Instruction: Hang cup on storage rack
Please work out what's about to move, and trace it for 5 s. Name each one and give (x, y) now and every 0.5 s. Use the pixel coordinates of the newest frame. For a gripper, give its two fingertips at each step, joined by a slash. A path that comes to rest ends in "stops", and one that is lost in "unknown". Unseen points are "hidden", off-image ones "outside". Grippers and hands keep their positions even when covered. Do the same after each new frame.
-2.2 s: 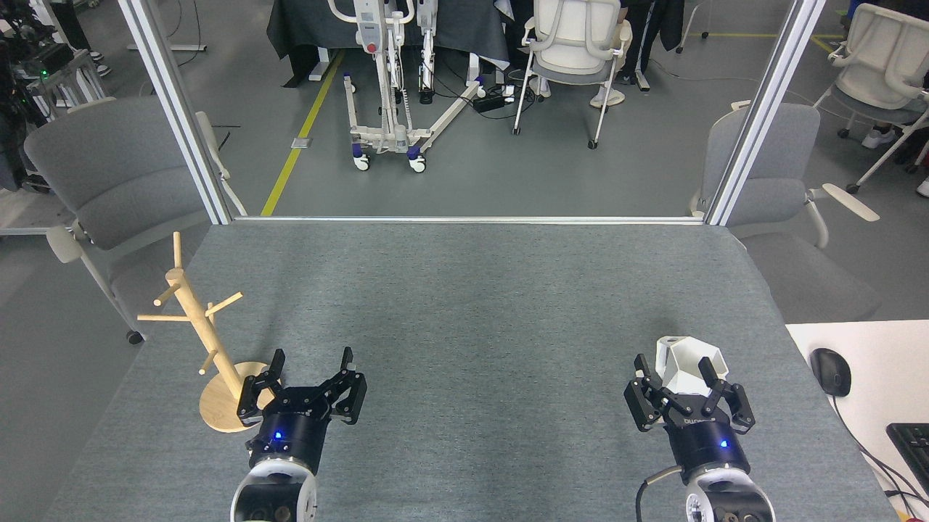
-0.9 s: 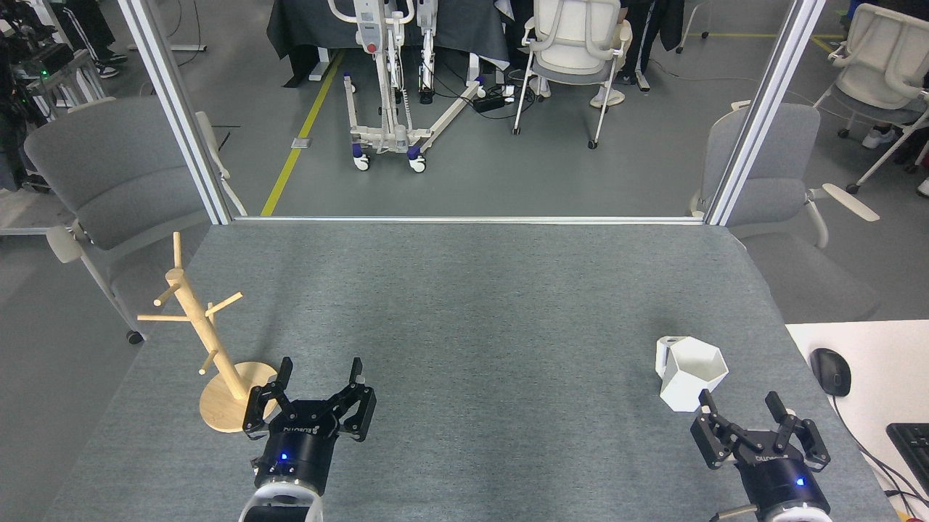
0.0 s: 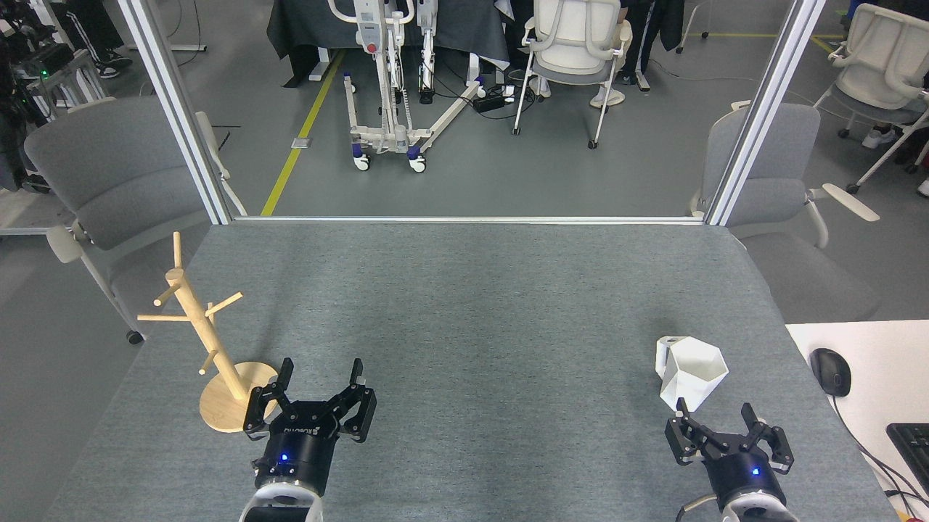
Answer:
robot's right gripper: (741, 408)/(681, 406) (735, 384)/(676, 383) (736, 376)/(677, 375) (730, 377)/(673, 377) (725, 368)/(668, 368) (722, 364)/(666, 364) (722, 370)/(666, 370) (720, 367)/(664, 367) (716, 359)/(661, 359) (709, 361)/(656, 362) (694, 354)/(667, 355)

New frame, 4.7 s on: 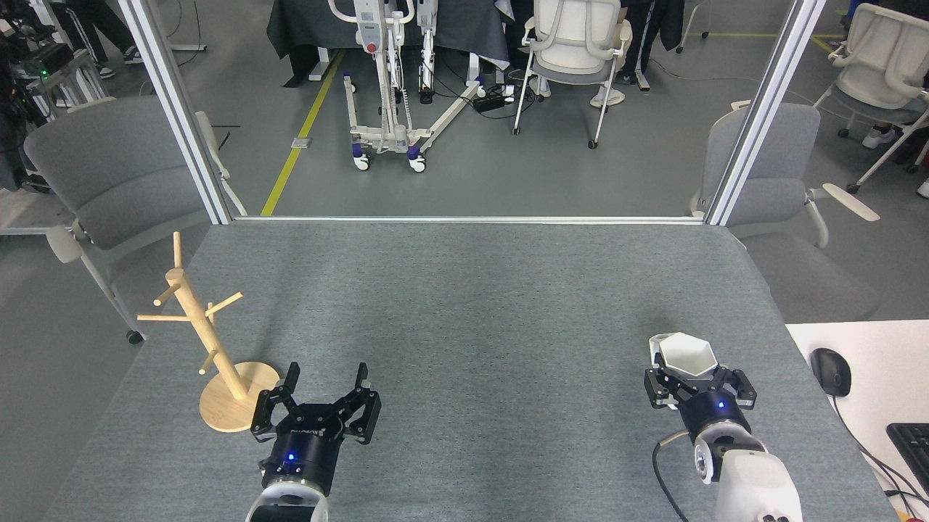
white hexagonal cup: (682, 367) (686, 361) (705, 339) (663, 329) (620, 343) (588, 348) (567, 347) (546, 351) (534, 355) stops
robot's left gripper: (289, 361)/(352, 360) (286, 348)/(350, 346) (292, 345)/(357, 347) (344, 368)/(405, 384) (447, 368)/(502, 408) (505, 368)/(553, 415) (509, 353)/(558, 397) (516, 347)/(565, 391) (533, 350)/(552, 366) (542, 361)/(542, 361) (540, 361)/(540, 361)
robot's right gripper: (697, 358)/(664, 359) (696, 353)/(670, 354) (716, 329)/(692, 330) (670, 316)/(644, 315) (631, 344)/(605, 338) (600, 342)/(577, 337) (578, 344)/(555, 339) (555, 347)/(532, 343) (538, 352)/(516, 348) (558, 366)/(496, 352) (553, 358)/(485, 347)

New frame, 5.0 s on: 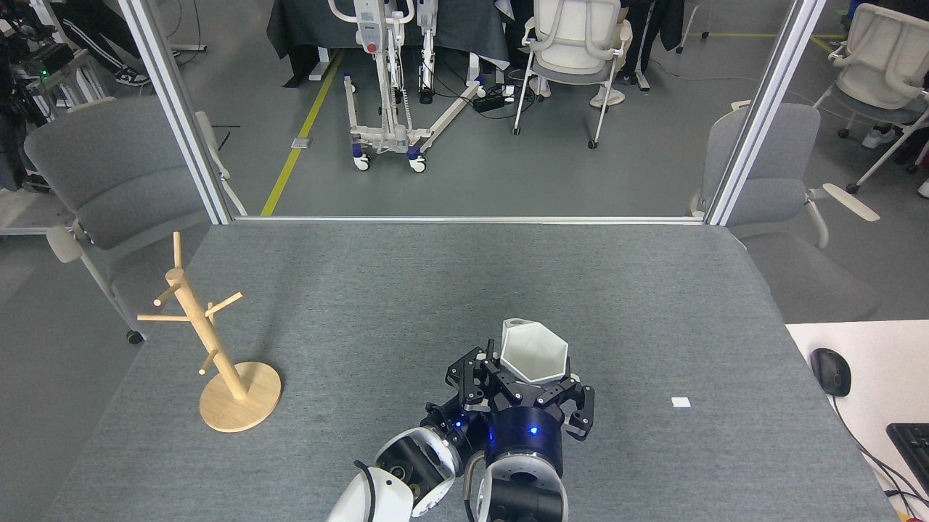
white hexagonal cup: (533, 358) (528, 371) (478, 393) (369, 419) (223, 408) (169, 378) (123, 350) (118, 344) (144, 329) (157, 328) (163, 339)
robot's left gripper: (542, 362)/(542, 362) (537, 376)/(537, 376) (497, 390)/(497, 390) (398, 408)/(398, 408) (256, 390)/(256, 390) (192, 353)/(192, 353) (151, 334)/(151, 334) (146, 328)/(146, 328) (168, 316)/(170, 317) (152, 314)/(199, 330) (143, 318)/(197, 335)
robot's right gripper: (555, 360)/(487, 348) (542, 323)/(470, 319) (649, 271)/(582, 256) (766, 347)/(704, 342) (740, 398)/(679, 398) (706, 420)/(649, 418) stops

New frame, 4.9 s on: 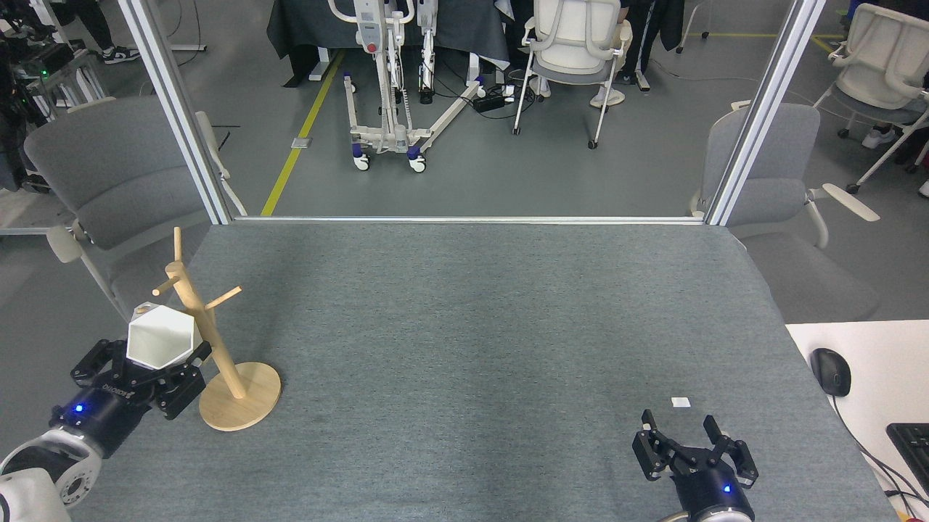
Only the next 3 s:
robot's left gripper: (143, 317)/(198, 334) (128, 336)/(183, 349) (108, 359)/(164, 369) (104, 409)/(160, 413) (280, 368)/(330, 372) (330, 318)/(385, 315) (320, 332)/(378, 331)
robot's right gripper: (704, 420)/(647, 417) (703, 421)/(647, 418) (702, 420)/(645, 417) (710, 402)/(653, 401) (717, 349)/(658, 348) stops

